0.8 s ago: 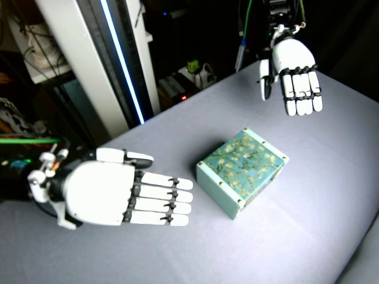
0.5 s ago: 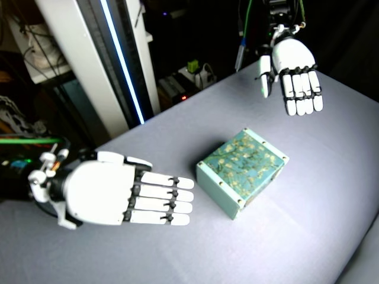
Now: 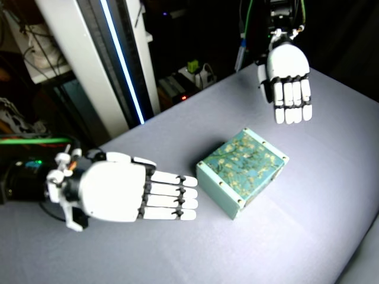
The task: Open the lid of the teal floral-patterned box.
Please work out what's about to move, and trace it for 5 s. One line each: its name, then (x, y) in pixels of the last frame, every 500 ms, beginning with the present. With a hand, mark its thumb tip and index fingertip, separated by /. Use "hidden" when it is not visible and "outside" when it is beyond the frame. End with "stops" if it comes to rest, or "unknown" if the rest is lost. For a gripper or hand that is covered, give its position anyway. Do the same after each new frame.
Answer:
teal floral-patterned box with hinged lid: (242, 172) (243, 171) (244, 171) (246, 170) (249, 168) (253, 172) (256, 176) (259, 179) stops
left robot hand: (156, 166)/(197, 182) (160, 163)/(200, 178) (164, 159)/(204, 175) (168, 155)/(207, 171) (176, 143)/(219, 169) (187, 155)/(233, 184) (206, 168)/(253, 202) (207, 172)/(254, 208) (183, 143)/(230, 167) (161, 114)/(207, 122) (148, 92)/(191, 74)
right robot hand: (269, 102)/(280, 122) (266, 106)/(275, 127) (263, 109)/(271, 132) (259, 113)/(267, 136) (268, 109)/(280, 129) (267, 117)/(297, 134) (279, 125)/(312, 144) (294, 128)/(319, 147) (284, 101)/(322, 105) (275, 75)/(321, 70) (269, 58)/(307, 65)

